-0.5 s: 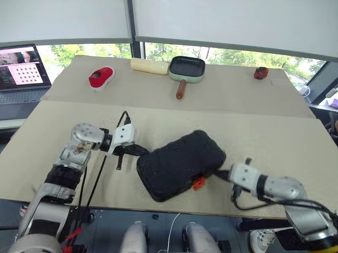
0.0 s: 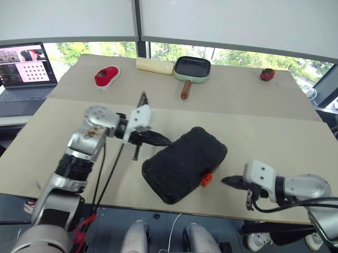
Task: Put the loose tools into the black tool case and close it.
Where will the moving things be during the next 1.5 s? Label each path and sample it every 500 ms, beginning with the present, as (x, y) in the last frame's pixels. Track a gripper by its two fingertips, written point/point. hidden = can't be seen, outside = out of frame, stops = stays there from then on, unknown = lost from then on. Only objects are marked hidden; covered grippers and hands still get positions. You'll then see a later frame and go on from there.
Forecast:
left gripper: (172, 145)/(172, 143) (184, 165)/(186, 163) (185, 165)/(187, 163) (189, 163)/(190, 161)
right gripper: (221, 181)/(222, 180) (204, 185)/(204, 183) (199, 182)/(200, 180) (200, 180)/(200, 178)

